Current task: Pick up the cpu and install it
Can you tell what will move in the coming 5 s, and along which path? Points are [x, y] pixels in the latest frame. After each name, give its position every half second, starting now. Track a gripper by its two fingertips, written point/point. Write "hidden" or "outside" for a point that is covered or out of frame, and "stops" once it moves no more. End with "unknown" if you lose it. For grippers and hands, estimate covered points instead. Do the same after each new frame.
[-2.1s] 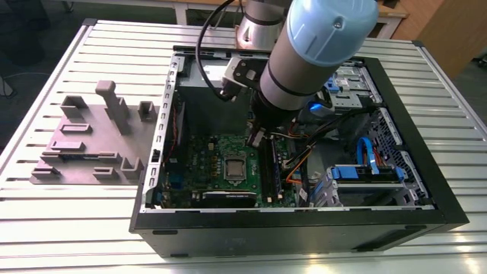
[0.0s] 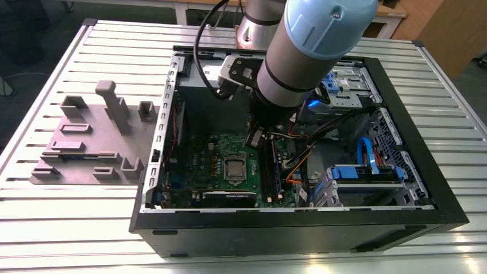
gripper: [254, 137]/[254, 137] [254, 137]/[254, 137] [254, 137]/[254, 137] [254, 138]/[254, 138] [253, 140]/[253, 140] [253, 141]/[253, 141] [253, 142]/[253, 142] [252, 142]/[252, 142] [253, 143]/[253, 143] stops

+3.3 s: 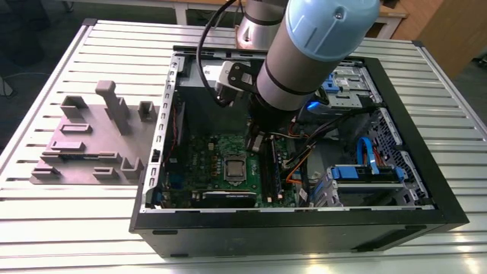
gripper: [253, 142]/[252, 142] [253, 143]/[253, 143] [253, 145]/[253, 145] [252, 146]/[252, 147] [252, 147]/[252, 148] [252, 149]/[252, 149] [252, 150]/[252, 150] stops

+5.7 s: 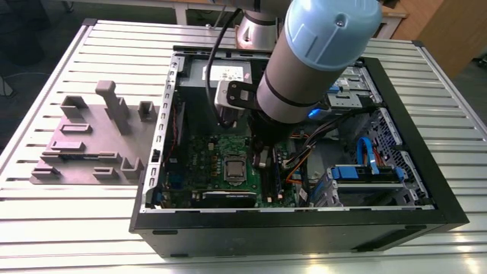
gripper: [254, 157]/[254, 157] [254, 159]/[254, 159] [254, 162]/[254, 162] [254, 163]/[254, 163] [253, 165]/[253, 165] [253, 167]/[253, 167] [253, 169]/[253, 169] [253, 170]/[253, 170] [253, 172]/[253, 172] stops

